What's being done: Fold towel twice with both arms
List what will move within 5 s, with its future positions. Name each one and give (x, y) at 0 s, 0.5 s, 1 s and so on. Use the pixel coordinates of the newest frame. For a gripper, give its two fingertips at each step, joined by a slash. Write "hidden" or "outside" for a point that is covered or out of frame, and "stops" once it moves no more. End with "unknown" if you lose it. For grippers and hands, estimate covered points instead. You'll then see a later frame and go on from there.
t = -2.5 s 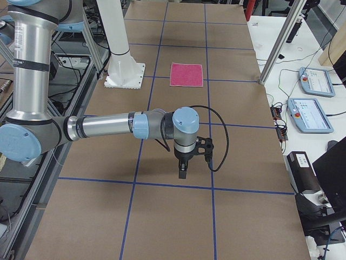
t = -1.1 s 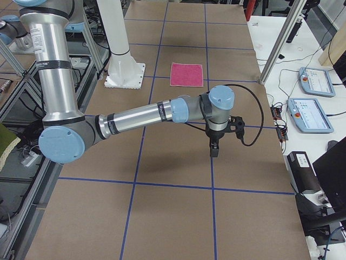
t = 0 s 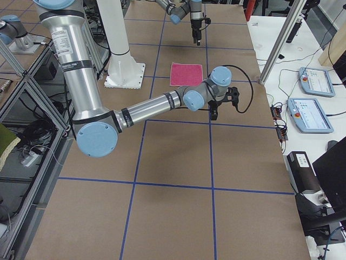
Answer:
robot's left gripper: (194, 44)/(197, 46) (184, 53)/(188, 56) (180, 58)/(183, 60) (179, 59)/(181, 62) (176, 61)/(178, 64) stops
robot's right gripper: (211, 102)/(211, 117) (203, 86)/(199, 99) (191, 82)/(187, 94) (180, 78)/(177, 89) (178, 75)/(174, 86) (174, 77)/(171, 86) (174, 76)/(171, 86) (175, 77)/(171, 87) stops

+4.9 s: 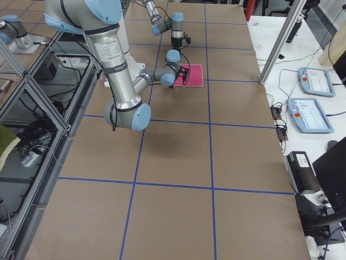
robot's right gripper: (174, 78)/(172, 86) (174, 79)/(172, 86) (174, 79)/(172, 86) (173, 82)/(173, 83) (173, 81)/(173, 81) (173, 79)/(173, 79) (173, 79)/(173, 79) (174, 79)/(174, 79) (174, 79)/(174, 80) (175, 78)/(175, 78) (180, 76)/(179, 76)

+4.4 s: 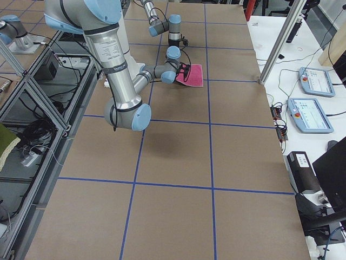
pink and grey towel: (188, 74) (190, 73) (192, 73) (194, 73) stops
robot's left gripper: (173, 65)/(173, 65) (176, 60)/(176, 60) (183, 56)/(183, 56) (185, 58)/(185, 58) (185, 58)/(185, 58) (186, 60)/(186, 60) (190, 60)/(190, 60) (190, 60)/(190, 60) (191, 61)/(191, 61) (189, 59)/(193, 61) (188, 58)/(193, 61)
robot's right gripper: (174, 79)/(174, 79) (178, 76)/(177, 76) (184, 75)/(184, 75) (190, 74)/(189, 75) (194, 78)/(194, 78) (195, 78)/(195, 78) (196, 78)/(196, 78) (197, 79)/(197, 79) (198, 78)/(197, 79) (199, 74)/(196, 82) (200, 72)/(196, 83)

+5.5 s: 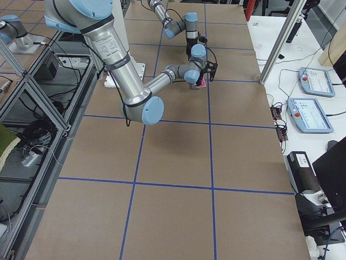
robot's left gripper: (190, 61)/(195, 63) (190, 63)/(196, 66) (191, 65)/(196, 68) (191, 67)/(197, 70) (192, 68)/(198, 71) (193, 70)/(199, 73) (196, 72)/(202, 75) (197, 73)/(203, 75) (199, 74)/(205, 77) (202, 74)/(208, 76) (204, 75)/(210, 77)
robot's right gripper: (204, 73)/(200, 83) (207, 74)/(203, 85) (208, 74)/(203, 85) (208, 74)/(204, 86) (208, 77)/(203, 88) (208, 77)/(204, 88) (208, 77)/(204, 88) (208, 78)/(204, 89) (208, 78)/(204, 90) (207, 80)/(203, 91) (208, 81)/(203, 93)

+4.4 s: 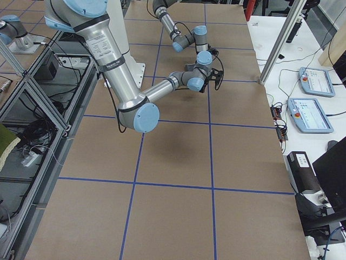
pink and grey towel: (195, 76) (195, 76) (195, 76) (195, 76) (195, 76) (196, 76) (196, 76) (197, 76) (198, 76) (200, 77) (203, 79)
robot's left gripper: (201, 74)/(207, 77) (203, 75)/(209, 77) (206, 74)/(213, 76) (214, 66)/(221, 68) (219, 58)/(226, 59) stops
robot's right gripper: (207, 79)/(203, 91) (208, 81)/(203, 92) (206, 81)/(202, 92) (200, 80)/(195, 91) (198, 79)/(193, 89) (199, 80)/(194, 89) (197, 81)/(192, 89) (195, 84)/(193, 88) (195, 84)/(195, 84) (200, 85)/(200, 85) (206, 89)/(205, 89)

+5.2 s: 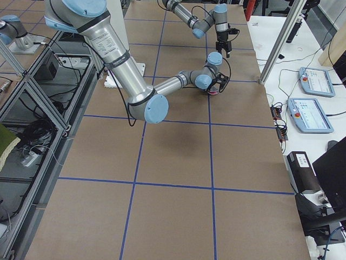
pink and grey towel: (204, 80) (199, 81) (194, 81) (189, 81) (185, 79) (180, 77) (177, 76) stops
robot's left gripper: (220, 56)/(227, 57) (220, 56)/(227, 57) (220, 56)/(227, 57) (220, 56)/(227, 57) (221, 55)/(228, 56) (221, 55)/(228, 56) (221, 55)/(228, 56) (214, 53)/(221, 54) (196, 48)/(203, 49) (174, 58)/(181, 60) (164, 63)/(170, 66)
robot's right gripper: (208, 90)/(208, 91) (210, 93)/(210, 93) (195, 88)/(195, 88) (177, 78)/(177, 78) (167, 70)/(167, 70) (169, 67)/(169, 67) (172, 63)/(169, 67) (185, 57)/(179, 67) (207, 73)/(201, 84) (218, 94)/(214, 106) (219, 96)/(215, 109)

